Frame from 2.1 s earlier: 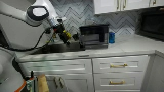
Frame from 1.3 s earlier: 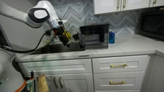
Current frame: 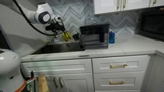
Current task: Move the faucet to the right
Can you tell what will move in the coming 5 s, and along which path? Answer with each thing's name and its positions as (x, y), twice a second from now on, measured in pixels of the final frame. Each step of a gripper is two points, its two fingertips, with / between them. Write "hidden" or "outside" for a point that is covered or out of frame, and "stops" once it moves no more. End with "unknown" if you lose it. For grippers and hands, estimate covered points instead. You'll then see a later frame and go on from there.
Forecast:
gold spring faucet: (59, 28) (59, 28) (59, 28) (59, 28) (59, 28) (59, 28) (59, 28) (60, 28) (60, 28) (62, 28) (63, 29)
gripper: (64, 33)/(58, 34) (64, 33)/(58, 34) (60, 34)/(53, 34) (56, 34)/(49, 34) (56, 34)/(49, 34) (57, 34)/(50, 34) (56, 34)/(52, 34) (56, 35)/(53, 35) (58, 36)/(55, 36) (62, 36)/(59, 36) (64, 36)/(61, 36)

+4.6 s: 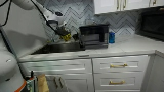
gold spring faucet: (62, 28) (63, 29) (64, 29) (64, 29) stops
gripper: (62, 36)/(59, 36) (65, 36)/(62, 36) (67, 36)/(64, 36) (68, 37)/(65, 37) (68, 38)/(66, 38) (69, 39)/(66, 39) (69, 39)/(66, 39) (69, 38)/(67, 39) (70, 38)/(67, 38) (70, 37)/(67, 37) (69, 36)/(67, 37)

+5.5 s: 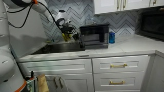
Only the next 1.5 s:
gripper: (70, 34)/(65, 35) (66, 32)/(59, 32) (63, 28)/(57, 28) (60, 24)/(53, 24)

